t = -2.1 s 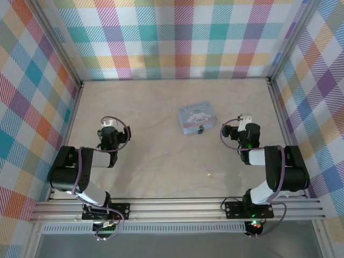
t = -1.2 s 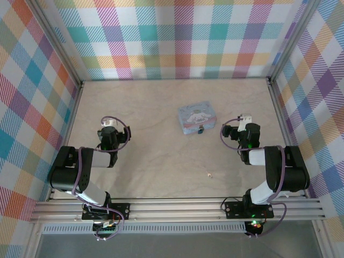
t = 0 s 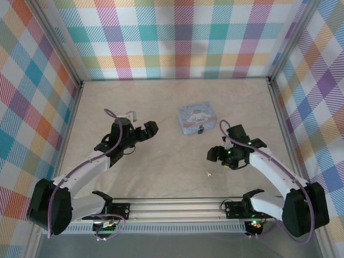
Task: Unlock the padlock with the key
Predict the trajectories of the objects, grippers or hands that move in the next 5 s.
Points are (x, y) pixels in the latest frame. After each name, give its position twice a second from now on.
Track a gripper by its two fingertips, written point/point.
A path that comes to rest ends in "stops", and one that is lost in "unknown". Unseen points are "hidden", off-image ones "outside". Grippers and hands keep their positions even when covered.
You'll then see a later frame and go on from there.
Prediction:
small metal key: (209, 174) hidden hidden hidden hidden (203, 166) (196, 144) (192, 128) (190, 122) (188, 121) (185, 120)
robot's left gripper: (142, 131)/(156, 126) (147, 131)/(161, 126) (147, 131)/(161, 126) (147, 130)/(161, 125) (146, 130)/(161, 124) (147, 126)/(161, 119) (163, 119)/(172, 114) (175, 123)/(183, 119) (178, 123)/(183, 113) (182, 117)/(187, 109) (184, 117)/(189, 109)
robot's right gripper: (209, 159)/(222, 163) (206, 174)/(216, 177) (207, 174)/(214, 175) (210, 175)/(213, 176) (210, 174)/(210, 174) (206, 166)/(206, 166) (196, 140)/(196, 140) (193, 128)/(193, 129) (191, 120)/(191, 120) (188, 120)/(188, 120) (186, 120)/(186, 120)

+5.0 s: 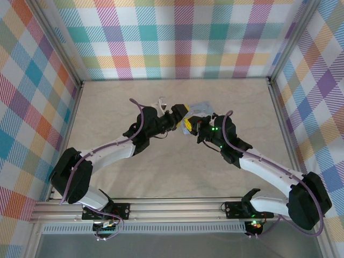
robot's left gripper: (184, 117)/(189, 109) (186, 117)/(190, 111) (187, 117)/(190, 113) (190, 117)/(190, 116) (190, 119)/(190, 119) (183, 111)/(183, 111) (185, 119)/(185, 119) (186, 121)/(186, 121) (186, 121)/(186, 121) (178, 114)/(184, 114) (180, 115)/(185, 114)
robot's right gripper: (186, 120)/(186, 120) (187, 121)/(187, 121) (189, 121)/(189, 121) (189, 121)/(189, 121) (192, 122)/(192, 127) (195, 131)/(199, 133) (185, 134)/(188, 132) (181, 128)/(183, 127) (180, 127)/(180, 127) (184, 128)/(184, 128) (186, 123)/(186, 123)

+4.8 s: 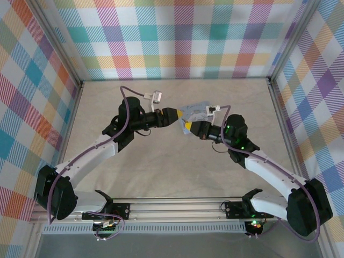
small metal key: (185, 122) (183, 120) (184, 121) (184, 122) (184, 123) (184, 123) (188, 126) (209, 131) (234, 135) (234, 137) (233, 138)
light blue cartoon tin box: (197, 117) (197, 117) (197, 117) (197, 117) (197, 117) (197, 117) (197, 117) (197, 117) (197, 117) (195, 120) (193, 124)
small teal padlock: hidden hidden hidden hidden hidden hidden hidden (200, 131) (200, 131) (197, 134) (192, 137)
robot's left gripper: (176, 115)/(182, 114) (183, 116)/(186, 116) (184, 116)/(184, 116) (185, 118)/(185, 118) (186, 119)/(186, 119) (185, 120)/(185, 120) (182, 117)/(188, 117) (185, 108)/(195, 109) (208, 113)/(219, 117) (210, 117)/(221, 122) (203, 127)/(213, 132)
robot's right gripper: (186, 125)/(186, 125) (184, 123)/(184, 123) (184, 124)/(186, 124) (184, 126)/(186, 126) (184, 124)/(186, 125) (185, 125)/(185, 125) (189, 128)/(189, 128) (210, 132)/(210, 132) (234, 137)/(234, 137) (236, 140)/(236, 140) (234, 141)/(234, 141)

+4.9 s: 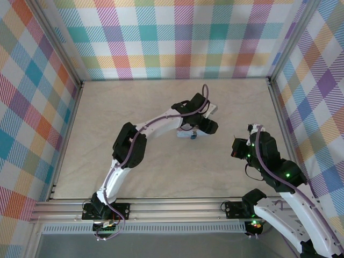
small metal key: (235, 138) (228, 136) (216, 137) (199, 131) (194, 126) (191, 123) stops
light blue cartoon tin box: (193, 123) (190, 128) stops
small teal padlock: (193, 136) (185, 142) (185, 142) (185, 142) (185, 142) (185, 142) (185, 142) hidden hidden hidden hidden
robot's left gripper: (205, 124)/(215, 130) (198, 134)/(207, 139) (185, 126)/(196, 130) (163, 139)/(176, 141) (159, 139)/(174, 140) (163, 140)/(177, 140) (168, 143)/(180, 143) (175, 142)/(186, 145) (178, 143)/(188, 145) (181, 142)/(189, 144) (184, 143)/(191, 145)
robot's right gripper: (235, 141)/(235, 141) (228, 138)/(228, 138) (216, 139)/(217, 139) (199, 134)/(199, 134) (195, 129)/(195, 129) (191, 125)/(191, 125) stops

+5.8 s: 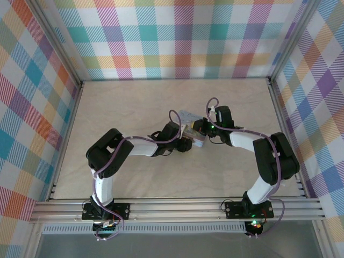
small metal key: (192, 123) (197, 129) (202, 134) (204, 141) (201, 149) (199, 149) (198, 147) (198, 145) stops
robot's right gripper: (192, 127)/(192, 127) (192, 127)/(192, 127) (200, 124)/(200, 124) (206, 148)/(206, 148) (202, 153)/(202, 153) (200, 150)/(200, 150) (199, 148)/(199, 148) (199, 146)/(199, 146) (199, 143)/(199, 143) (198, 145)/(198, 145) (197, 146)/(197, 146)

